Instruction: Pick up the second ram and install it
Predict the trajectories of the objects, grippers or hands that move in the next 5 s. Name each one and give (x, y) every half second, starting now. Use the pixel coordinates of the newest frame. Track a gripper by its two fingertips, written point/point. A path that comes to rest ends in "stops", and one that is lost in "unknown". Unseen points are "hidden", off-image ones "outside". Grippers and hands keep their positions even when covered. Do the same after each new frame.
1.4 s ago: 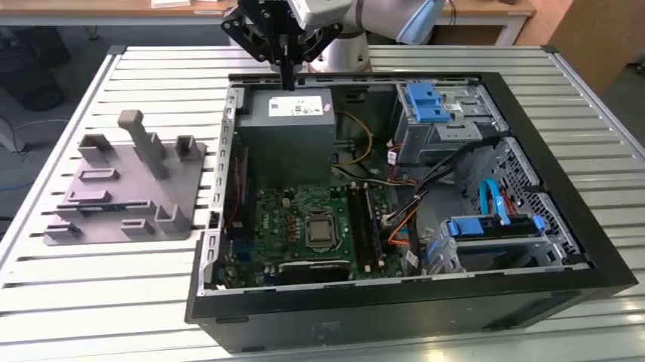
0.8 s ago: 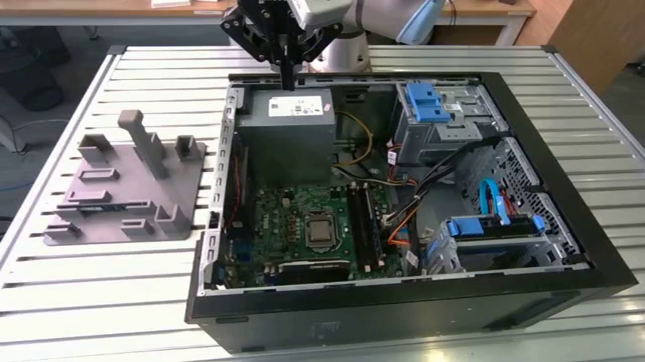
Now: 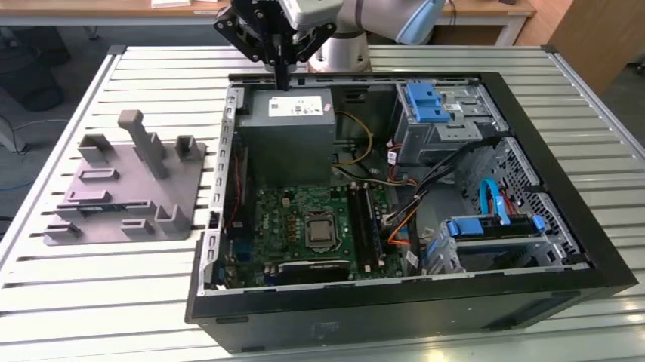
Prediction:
gripper: (283, 90)/(282, 90) (266, 90)/(266, 90) (248, 91)/(248, 91) (231, 91)/(231, 91) (217, 92)/(217, 92) (207, 92)/(207, 92) (195, 93)/(195, 93) (184, 94)/(184, 94) (177, 95)/(176, 95) (170, 96)/(169, 96) (164, 97)/(164, 97)

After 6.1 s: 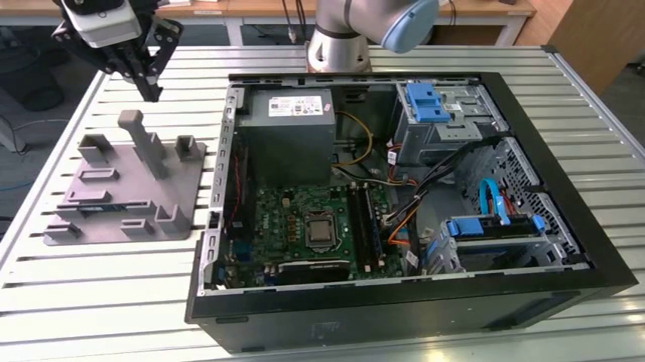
gripper: (154, 100)/(154, 100) (148, 102)/(148, 102) (140, 104)/(140, 104) (131, 106)/(131, 106) (126, 108)/(125, 108) (122, 110)/(122, 110) (120, 112)/(120, 112) (118, 114)/(117, 114) (116, 116)/(115, 116) stops

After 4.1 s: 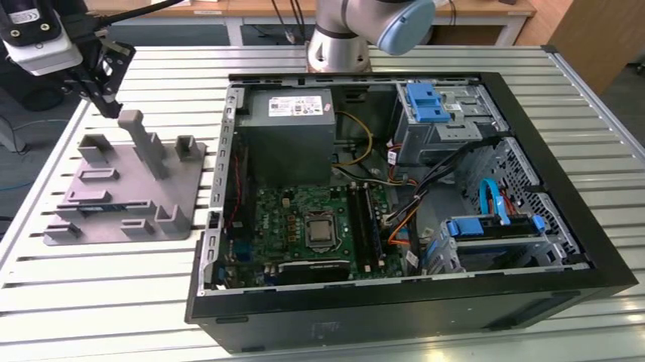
gripper: (115, 116)/(115, 116) (114, 118)/(114, 118) (113, 120)/(113, 120) (111, 122)/(111, 122) (110, 123)/(110, 123) (110, 125)/(110, 125) (109, 126)/(109, 126) (108, 128)/(108, 128) stops

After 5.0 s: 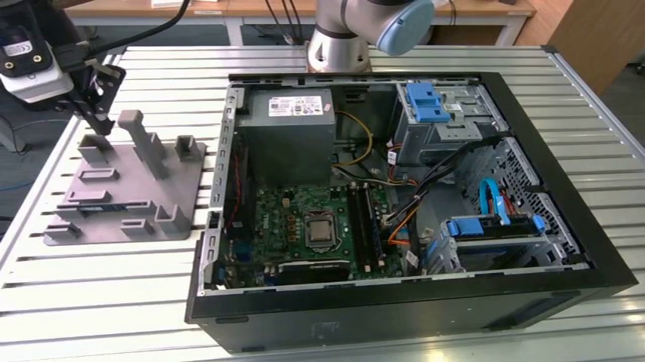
gripper: (108, 133)/(108, 133) (108, 134)/(108, 134) (108, 136)/(108, 136) (108, 138)/(108, 138) (109, 140)/(109, 140) (110, 143)/(109, 143) (111, 149)/(111, 149) (107, 155)/(107, 155) (102, 159)/(102, 159) (102, 163)/(102, 163) (104, 167)/(104, 167)

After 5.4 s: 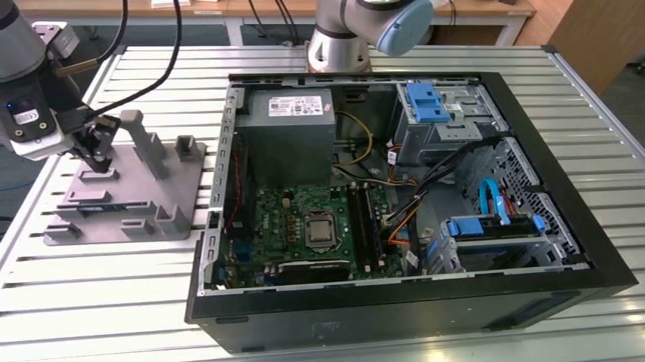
gripper: (106, 170)/(106, 170) (108, 174)/(108, 174) (110, 177)/(110, 177) (112, 179)/(112, 179) (115, 182)/(115, 182) (117, 186)/(117, 186) (112, 189)/(112, 189) (108, 195)/(108, 195) stops

